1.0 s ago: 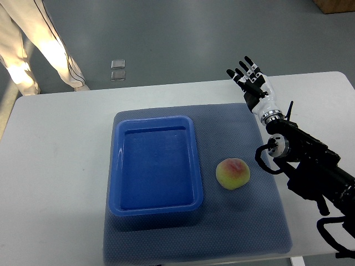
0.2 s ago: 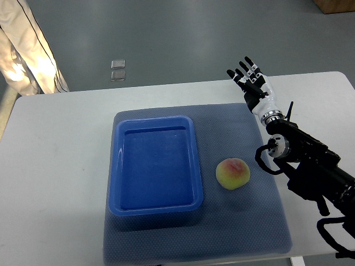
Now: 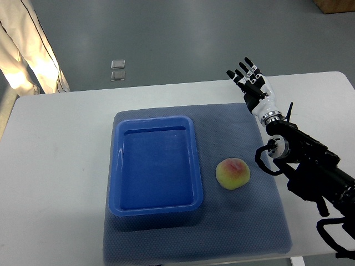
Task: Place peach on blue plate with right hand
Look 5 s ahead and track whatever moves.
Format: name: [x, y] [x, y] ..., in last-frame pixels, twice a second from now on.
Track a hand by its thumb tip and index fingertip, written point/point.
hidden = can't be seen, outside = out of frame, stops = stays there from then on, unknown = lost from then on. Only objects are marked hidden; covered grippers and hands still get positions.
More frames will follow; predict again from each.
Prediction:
right robot hand: [228, 72]/[246, 58] [228, 71]/[247, 58] [232, 67]/[250, 52] [246, 56]/[265, 34] [255, 56]/[268, 21] [253, 84]/[248, 42] [256, 122]/[233, 89] [258, 161]/[218, 135] [254, 174]/[214, 150] [249, 185]/[211, 162] [246, 186]/[209, 164]

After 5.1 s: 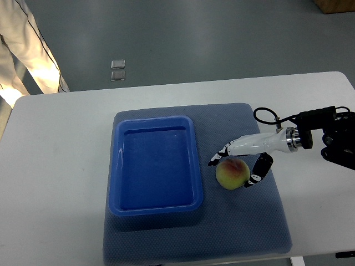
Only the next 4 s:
yellow-red peach: [233, 173] [234, 172] [230, 158] [204, 148] [164, 148] [162, 150] stops
right robot hand: [245, 186]/[209, 165] [244, 186]/[212, 168] [240, 171]/[210, 154] [214, 161]/[185, 145] [174, 160]/[146, 146] [172, 143]/[145, 118] [178, 121]/[158, 84] [217, 87]/[224, 57] [240, 79]/[255, 64]

